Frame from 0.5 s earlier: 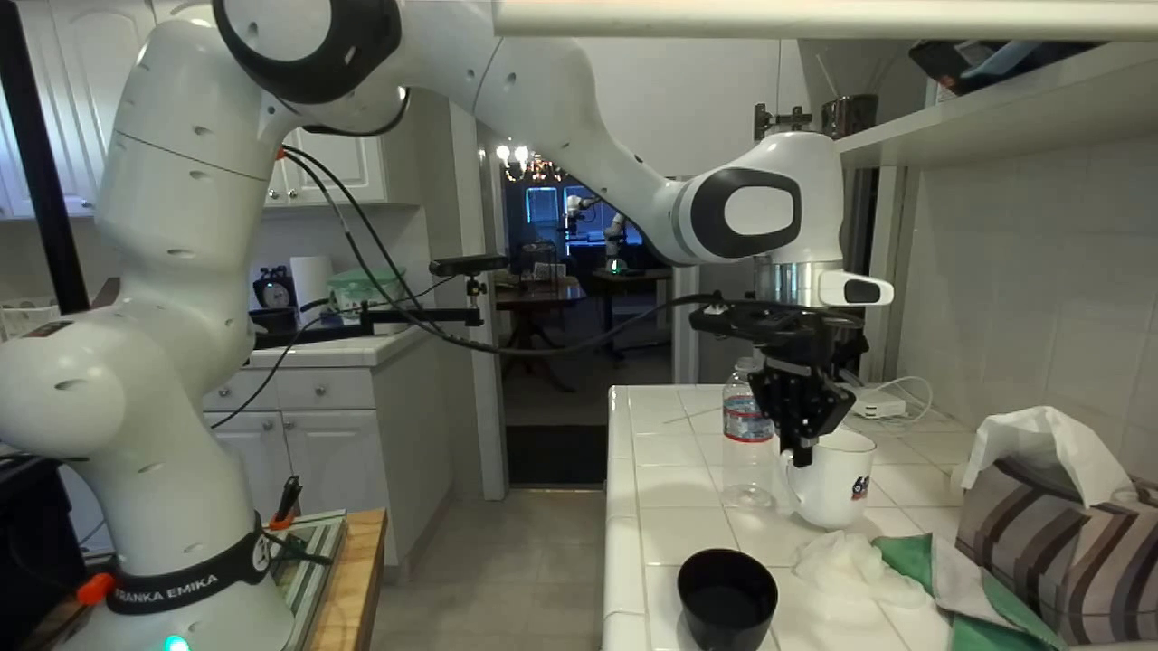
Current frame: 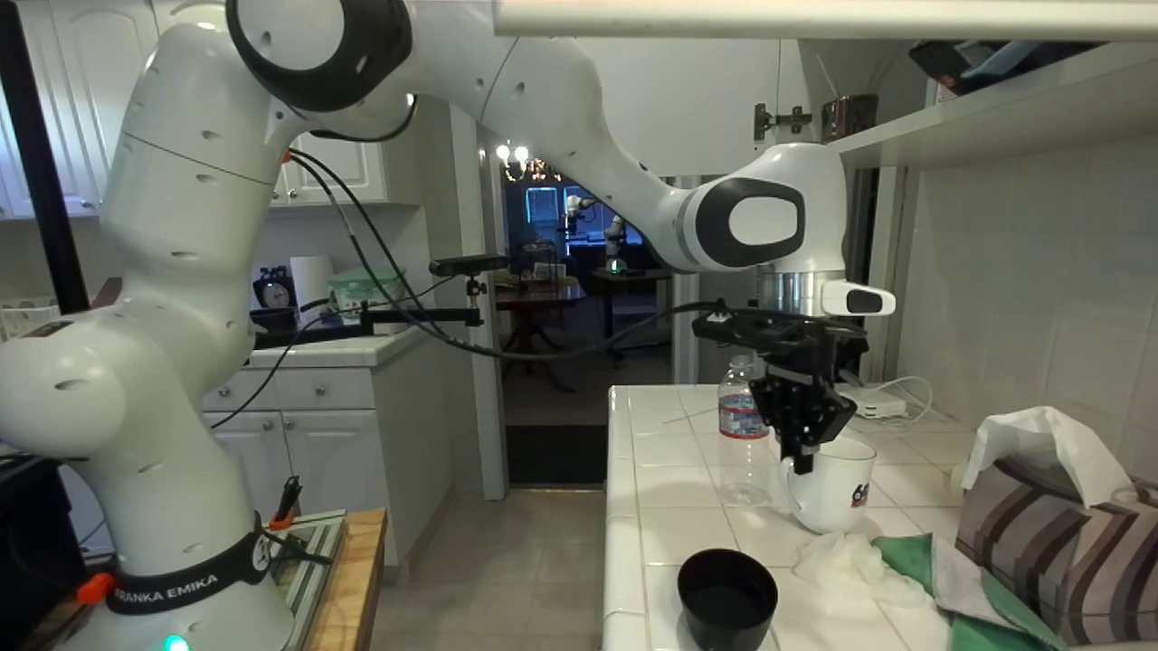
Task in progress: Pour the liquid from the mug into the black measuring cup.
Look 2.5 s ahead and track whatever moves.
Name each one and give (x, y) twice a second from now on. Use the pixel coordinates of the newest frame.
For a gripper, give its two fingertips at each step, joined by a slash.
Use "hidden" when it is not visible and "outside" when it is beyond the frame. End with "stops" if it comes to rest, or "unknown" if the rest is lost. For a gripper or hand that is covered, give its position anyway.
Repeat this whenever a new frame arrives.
gripper: (803, 473)/(793, 468) (805, 474)/(795, 469) (811, 476)/(800, 471) (822, 478)/(811, 473) (832, 481)/(803, 468) (851, 481)/(790, 454)

